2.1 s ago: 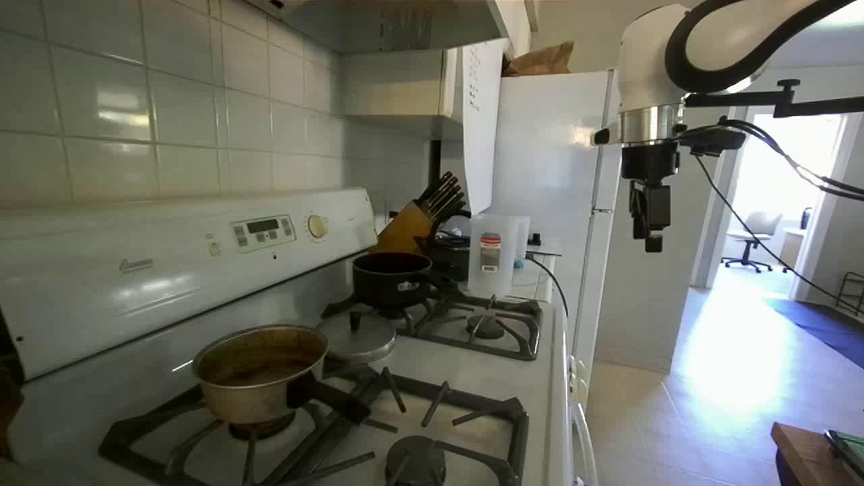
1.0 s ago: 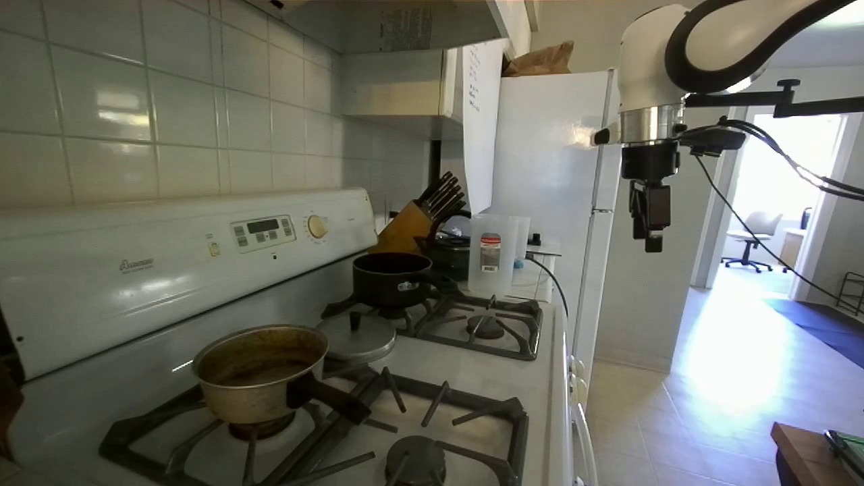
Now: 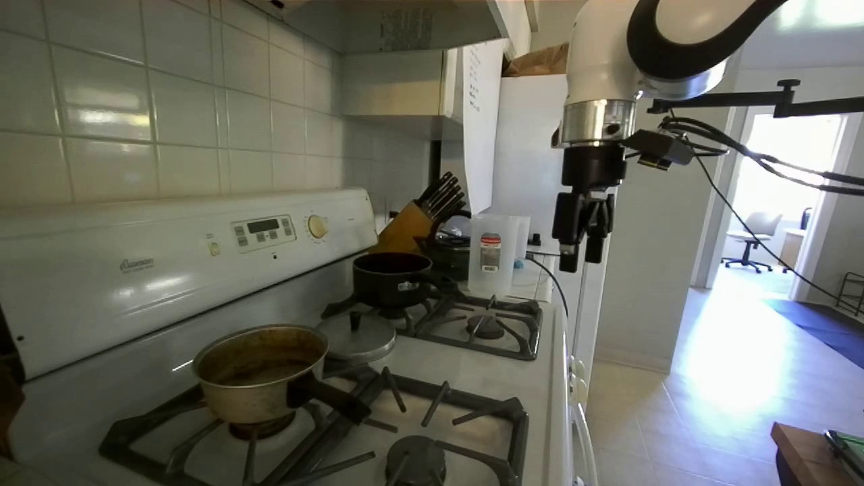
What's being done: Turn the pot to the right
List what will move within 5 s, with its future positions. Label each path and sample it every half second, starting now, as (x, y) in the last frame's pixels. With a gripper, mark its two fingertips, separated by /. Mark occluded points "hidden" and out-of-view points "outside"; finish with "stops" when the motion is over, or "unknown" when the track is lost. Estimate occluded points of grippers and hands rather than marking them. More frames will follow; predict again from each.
gripper: (593, 262)/(570, 271) (532, 267)/(492, 267) (452, 265)/(431, 263) (412, 264)/(412, 264) (408, 266)/(408, 266) (419, 283)/(419, 283) (427, 297)/(427, 297) (429, 287)/(428, 287) (442, 282)/(442, 282) (449, 276)/(449, 276) (456, 271)/(455, 272)

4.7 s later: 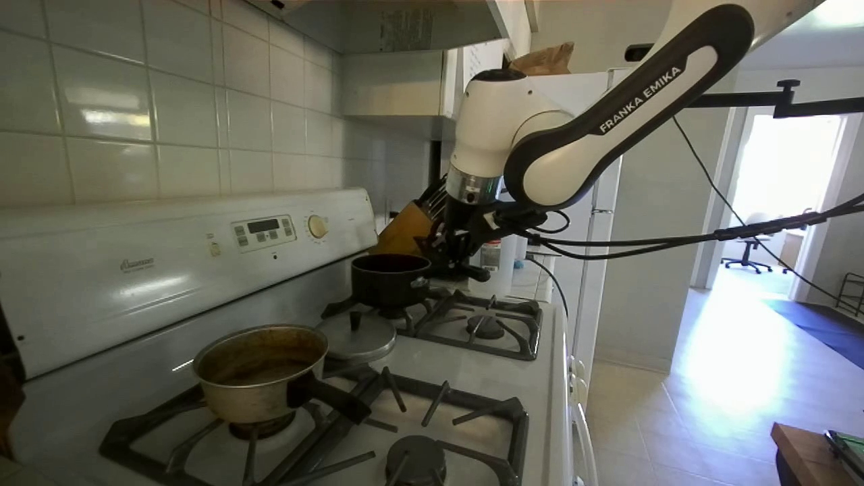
gripper: (452, 273)/(452, 273) (459, 270)/(459, 270) (467, 267)/(466, 267) (467, 265)/(467, 265) (466, 263)/(466, 264) (467, 261)/(466, 261) (461, 259)/(461, 260) (459, 259)/(459, 259) (456, 260)/(456, 260) (449, 273)/(448, 274) (408, 286)/(408, 287)

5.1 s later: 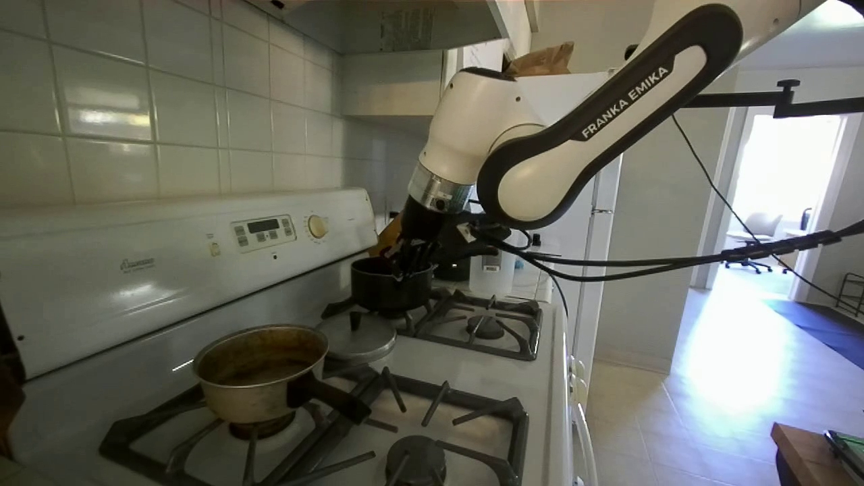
gripper: (398, 287)/(398, 287) (389, 288)/(388, 288) (387, 288)/(387, 288) (375, 293)/(374, 294) (367, 289)/(366, 289) (371, 288)/(370, 288) (367, 285)/(367, 285) (366, 284)/(366, 285) (372, 283)/(372, 283) stops

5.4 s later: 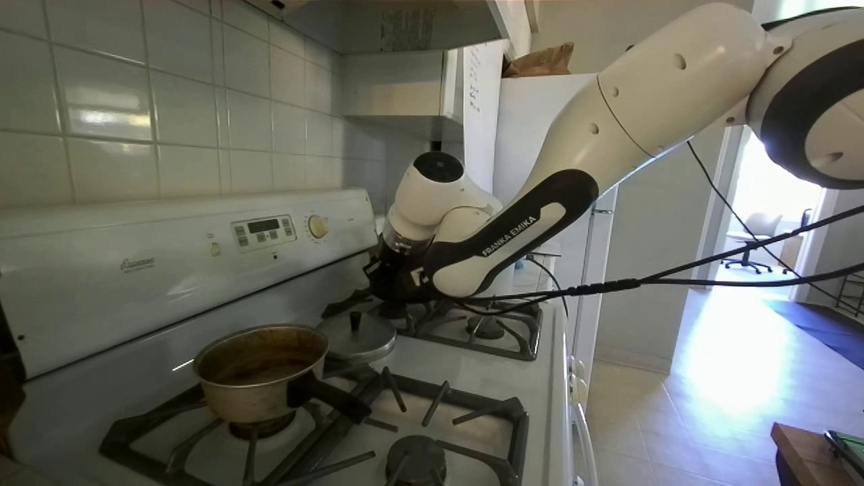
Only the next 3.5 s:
gripper: (383, 282)/(383, 282) (373, 300)/(372, 300) (388, 267)/(383, 269) (457, 219)/(437, 229) (506, 207)/(484, 218) (538, 215)/(533, 215) (573, 170)/(580, 164) (628, 124)/(638, 123)

